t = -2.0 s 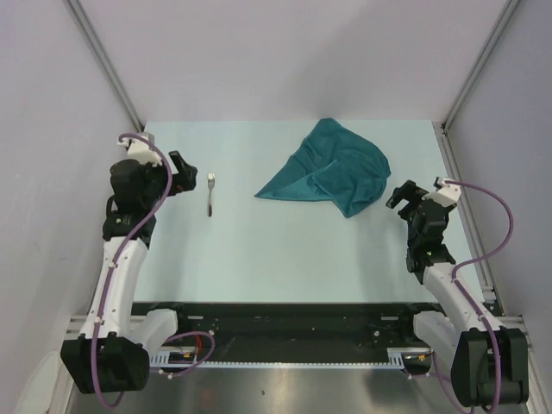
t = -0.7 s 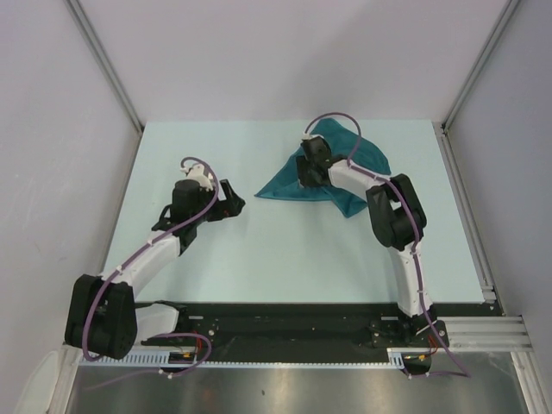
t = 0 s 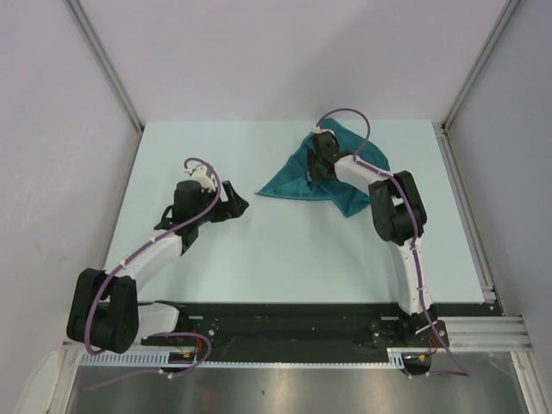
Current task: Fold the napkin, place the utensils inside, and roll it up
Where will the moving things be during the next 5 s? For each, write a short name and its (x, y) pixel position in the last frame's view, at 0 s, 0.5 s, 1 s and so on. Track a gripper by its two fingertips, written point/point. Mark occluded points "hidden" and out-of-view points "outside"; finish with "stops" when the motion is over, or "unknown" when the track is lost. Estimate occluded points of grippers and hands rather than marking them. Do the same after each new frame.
teal cloth napkin: (335, 170) (335, 170) (335, 170) (336, 171) (336, 173) (335, 179) stops
robot's left gripper: (225, 207)/(247, 203) (230, 211)/(247, 207) (245, 204)/(259, 199) (253, 200)/(265, 195) (252, 199)/(265, 194) (254, 193)/(264, 188) (251, 193)/(263, 189) (262, 196)/(262, 196) (265, 201)/(265, 201) (253, 206)/(270, 205) (265, 201)/(281, 199)
robot's right gripper: (312, 178)/(323, 177) (316, 177)/(317, 177) (321, 170)/(322, 170) (335, 180)/(335, 180) (340, 224)/(340, 224) (344, 250)/(344, 250) (347, 252)/(347, 252) (348, 250)/(348, 250) (352, 246)/(352, 246) stops

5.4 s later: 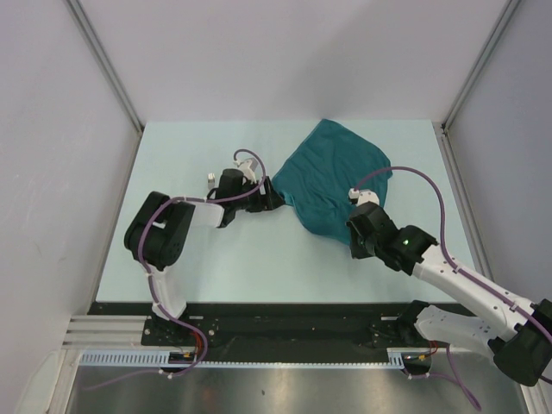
teal cloth napkin: (334, 180) (333, 179) (329, 175) (327, 175) (329, 180) (331, 180) (334, 179) (334, 178) (331, 179) (325, 173) (298, 160)
robot's left gripper: (269, 204)/(284, 202) (271, 205)/(272, 205) (267, 192)/(267, 192) (257, 175)/(260, 175) (252, 205)/(266, 203) (260, 201)/(272, 200) (274, 207)/(286, 207) (275, 207)/(284, 208) (276, 211)/(276, 211) (233, 139)/(233, 139) (165, 88)/(165, 88)
robot's right gripper: (352, 246)/(352, 246) (352, 243)/(352, 243) (359, 225)/(359, 225) (371, 189)/(371, 189) (354, 227)/(354, 227) (351, 227)/(351, 227) (349, 226)/(349, 226) (350, 226)/(350, 226) (352, 226)/(352, 226) (377, 163)/(377, 163) (431, 115)/(431, 115)

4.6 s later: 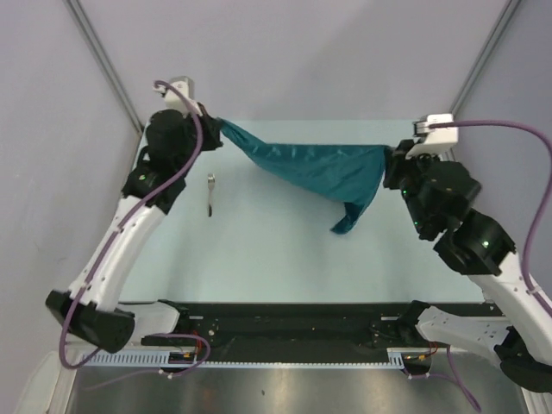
teal cloth napkin: (323, 170) (290, 156) (308, 203) (321, 205) stops
robot's left gripper: (220, 122)/(220, 122) (159, 84)/(159, 84) (241, 121)/(241, 121) (242, 133)/(263, 129) (203, 124)/(229, 118) (172, 170)/(201, 165) (151, 173)/(181, 165) stops
robot's right gripper: (388, 147)/(388, 147) (430, 111)/(430, 111) (401, 126)/(401, 126) (387, 134)/(409, 141) (336, 151)/(359, 154) (249, 236)/(262, 226) (232, 255)/(241, 243) (230, 248)/(232, 245) (231, 246)/(231, 246) (235, 243)/(235, 243) (256, 230)/(256, 230)

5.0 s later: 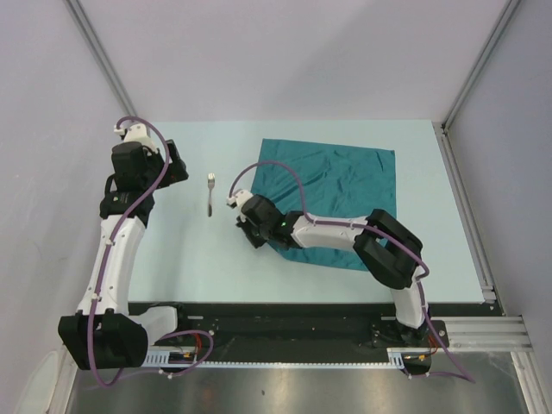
teal cloth napkin: (324, 204) (328, 204) (328, 204) (328, 204) (328, 204) (329, 203) (338, 199) (344, 195) (350, 191) (353, 188) (355, 187)
robot's left gripper: (153, 173)/(183, 164) (153, 173)/(183, 164) (154, 173)/(184, 165) (156, 173)/(185, 165) (156, 173)/(186, 165) (157, 173)/(186, 165) (161, 174)/(189, 167) (164, 176)/(193, 169) (166, 177)/(194, 170) stops
robot's right gripper: (250, 235)/(250, 235) (289, 207)/(289, 207) (287, 209)/(297, 206) (282, 212)/(292, 207) (280, 216)/(286, 212) (290, 213)/(290, 213) (326, 190)/(326, 190) (353, 177)/(353, 177) (376, 168)/(376, 168) (387, 158)/(387, 158) (392, 154)/(392, 154)

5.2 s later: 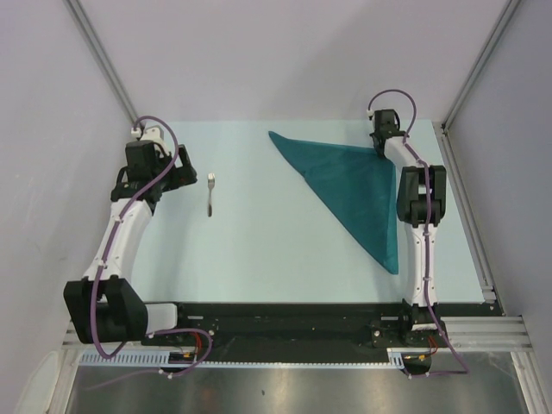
silver fork: (210, 193) (210, 193) (210, 193) (210, 193) (210, 193) (210, 193) (210, 193) (212, 194) (216, 195) (243, 187) (259, 194)
robot's left gripper: (166, 180)/(194, 173) (167, 181)/(194, 174) (168, 183)/(195, 175) (172, 182)/(198, 175) (177, 178)/(203, 172) (181, 178)/(203, 172) (193, 196)/(210, 192) (200, 200)/(211, 198) (213, 194)/(213, 194) (251, 185)/(251, 185) (262, 197)/(262, 197)
robot's right gripper: (392, 154)/(392, 154) (395, 151)/(395, 151) (392, 150)/(394, 149) (372, 149)/(394, 143) (350, 226)/(373, 224) (301, 225)/(323, 221) (294, 224)/(316, 221) (306, 222)/(327, 220) (306, 224)/(327, 222) (291, 219)/(309, 219) (256, 215)/(272, 214)

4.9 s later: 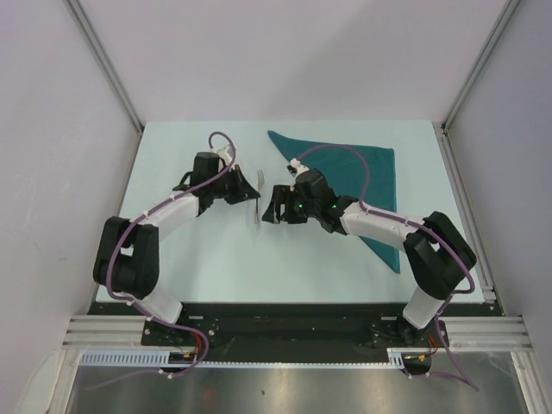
silver fork: (258, 196) (263, 190) (292, 186) (328, 189) (340, 187) (338, 189) (339, 187) (339, 185) (341, 185) (341, 191) (341, 191)
robot's left gripper: (259, 195)/(259, 195) (263, 191)/(263, 191) (254, 191)/(268, 185) (235, 172)/(250, 166) stops
robot's right gripper: (264, 217)/(281, 217) (256, 214)/(263, 213) (283, 209)/(283, 209) (330, 206)/(330, 206) (340, 206)/(340, 206) (339, 205)/(339, 205) (335, 203)/(335, 203) (335, 193)/(342, 202) (346, 182)/(361, 190) (333, 195)/(350, 192) (338, 182)/(349, 178)

